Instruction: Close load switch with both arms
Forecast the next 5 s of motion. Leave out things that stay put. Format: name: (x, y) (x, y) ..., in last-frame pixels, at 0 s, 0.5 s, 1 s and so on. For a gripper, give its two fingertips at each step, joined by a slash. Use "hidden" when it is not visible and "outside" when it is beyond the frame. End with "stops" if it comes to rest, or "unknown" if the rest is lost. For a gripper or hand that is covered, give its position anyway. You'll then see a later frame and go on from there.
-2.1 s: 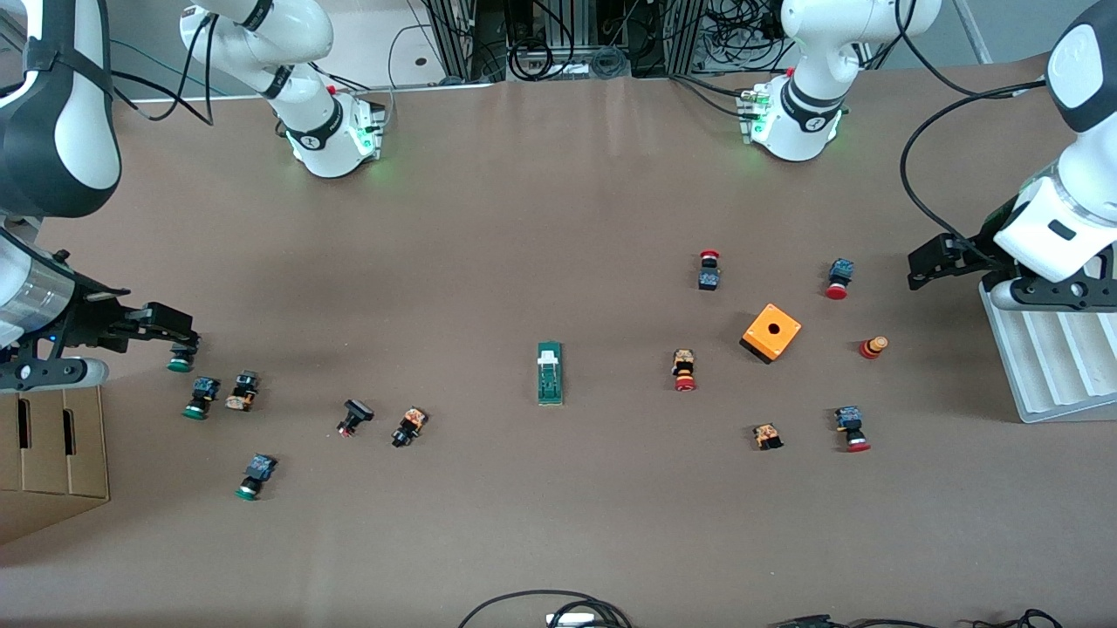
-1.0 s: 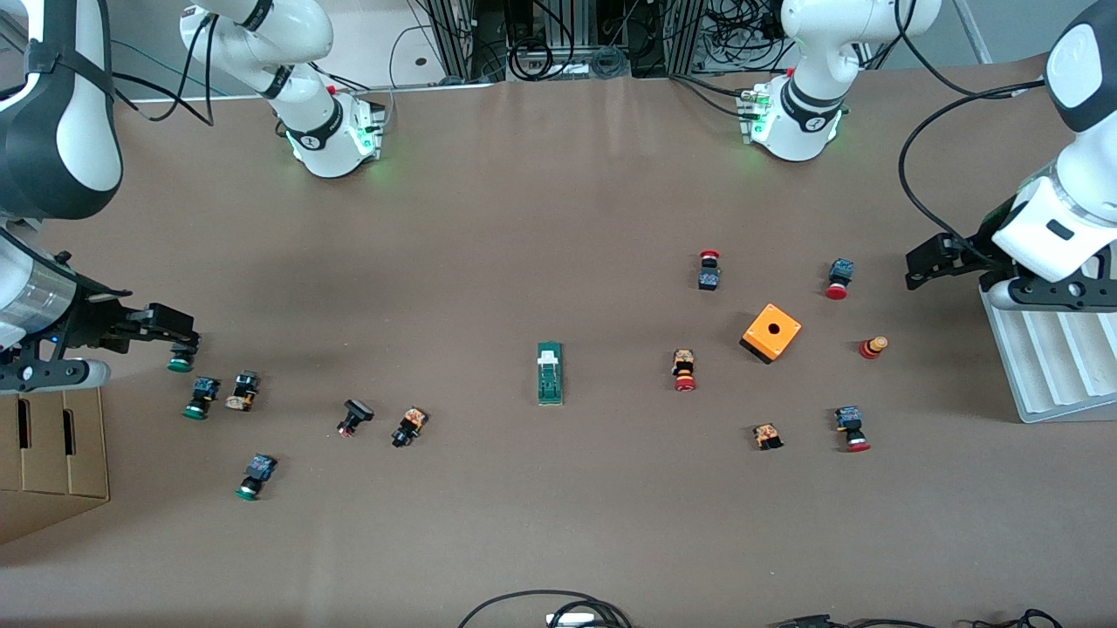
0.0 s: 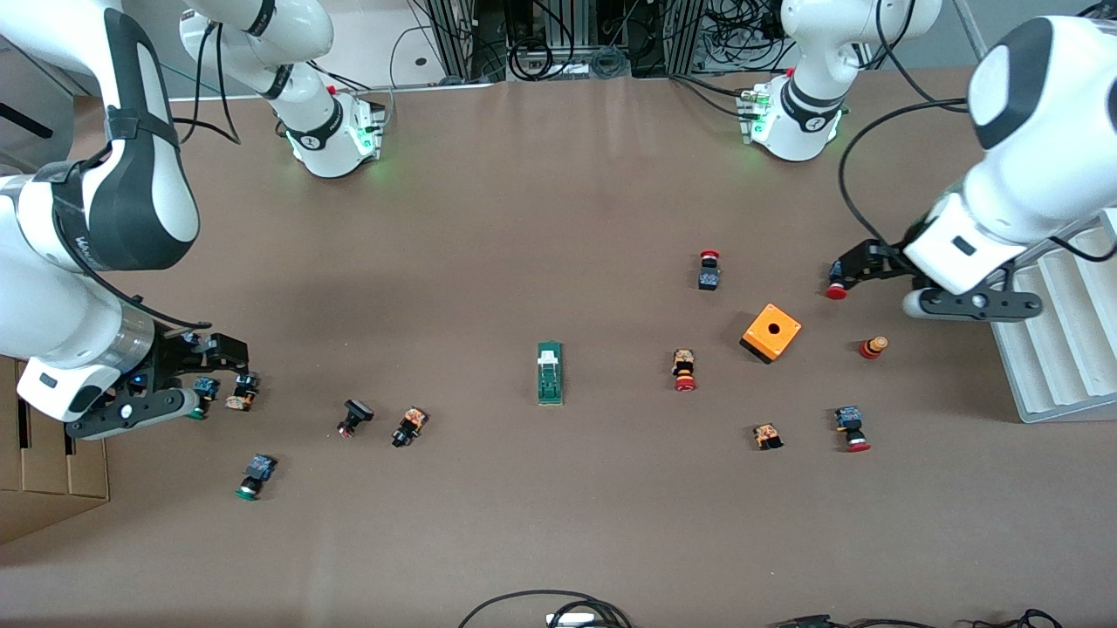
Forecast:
robot's left gripper: (844, 284)/(909, 287) (773, 272)/(837, 268) (708, 261)/(771, 259) (684, 258)/(745, 255) (659, 242)/(717, 238) (660, 244)/(718, 240) (655, 243)/(713, 239) (605, 242)/(660, 234) (559, 268)/(612, 258) (532, 305)/(582, 298) (517, 319)/(563, 317)
robot's right gripper: (180, 390)/(241, 372) (223, 406)/(278, 382) (304, 418)/(359, 382) (322, 440)/(377, 398) (330, 457)/(382, 414) (331, 465)/(383, 422) (330, 467)/(382, 425) (305, 470)/(360, 429) (252, 450)/(311, 415) (239, 432)/(299, 403) (238, 431)/(299, 403)

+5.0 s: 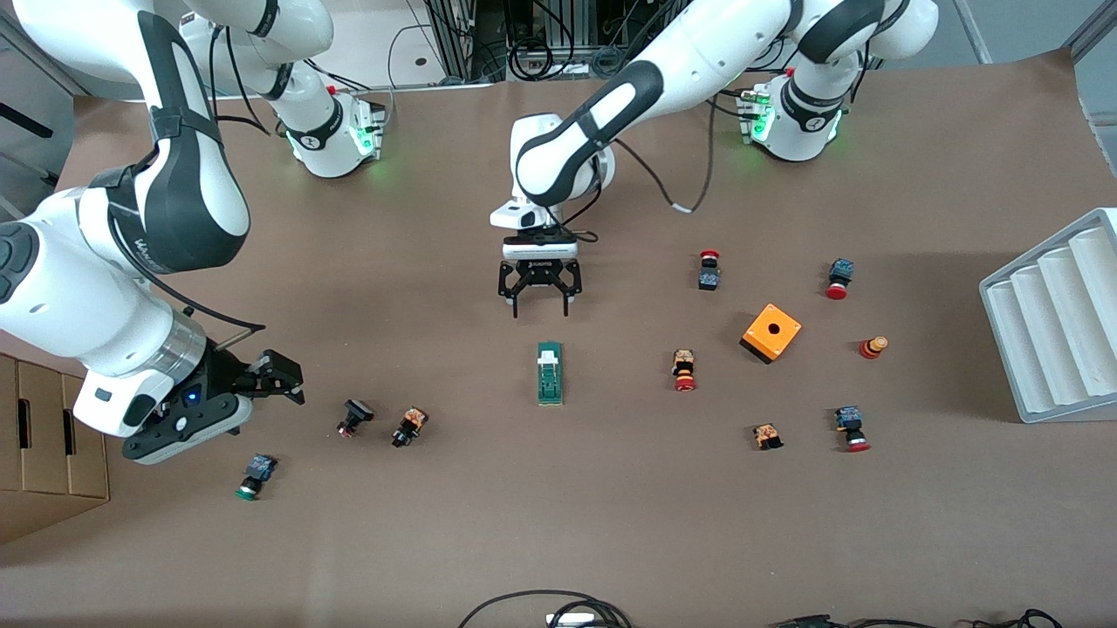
robot's left gripper: (517, 319)/(563, 317) (523, 336)/(567, 335) (524, 337)/(568, 335) (529, 341)/(564, 339) stops
robot's right gripper: (238, 431)/(299, 403) (238, 430)/(298, 402) (235, 429)/(296, 402) (238, 425)/(298, 398) (256, 418)/(316, 391) (270, 415)/(329, 388) (318, 412)/(373, 382) (377, 414)/(428, 380) (418, 415)/(462, 378) (437, 415)/(476, 375) (455, 411)/(485, 368)

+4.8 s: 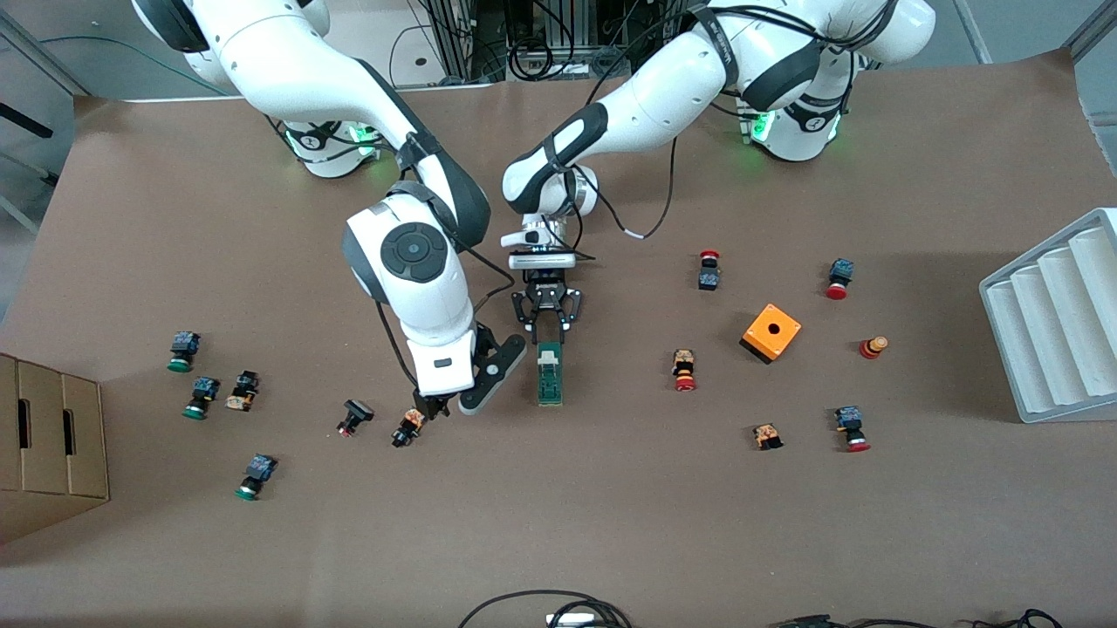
robot's right gripper: (446, 413)/(481, 371) (459, 413)/(485, 368) (488, 409)/(508, 365) (499, 406)/(516, 363) (505, 402)/(521, 359) (512, 397)/(528, 354) (512, 397)/(528, 354) (518, 393)/(532, 350) (524, 388)/(537, 346) (523, 387)/(535, 345) (539, 381)/(549, 340)

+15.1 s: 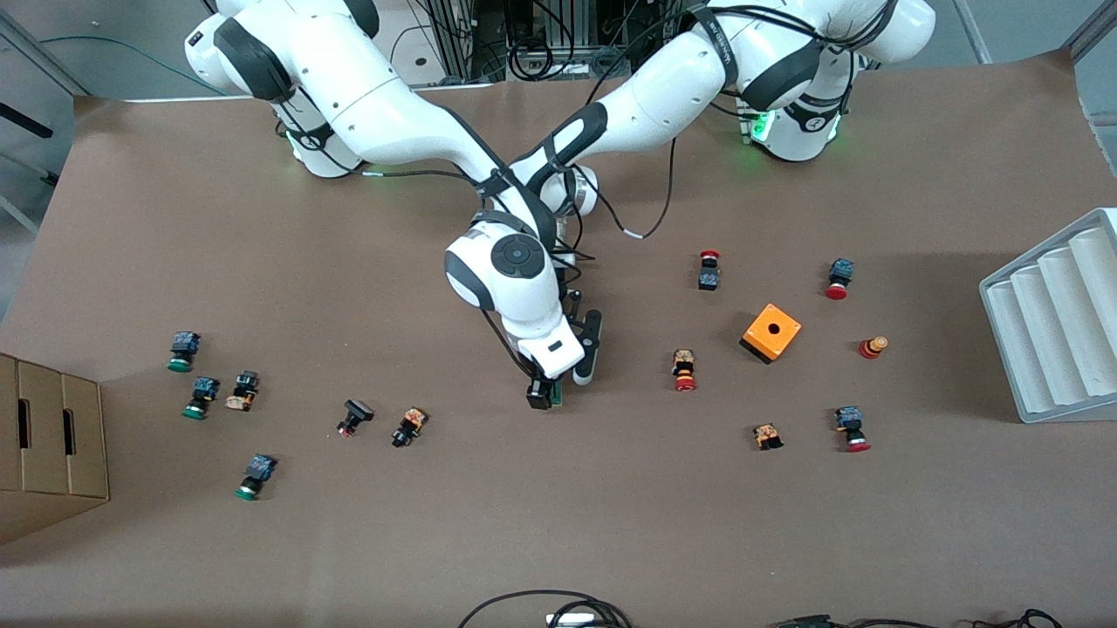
robot's right gripper: (547, 406)/(554, 375) (546, 408)/(553, 377) (546, 410)/(553, 379) (547, 411)/(554, 380) (547, 415)/(555, 385) (547, 423)/(555, 393) (548, 426)/(555, 396) (547, 427)/(555, 397) stops

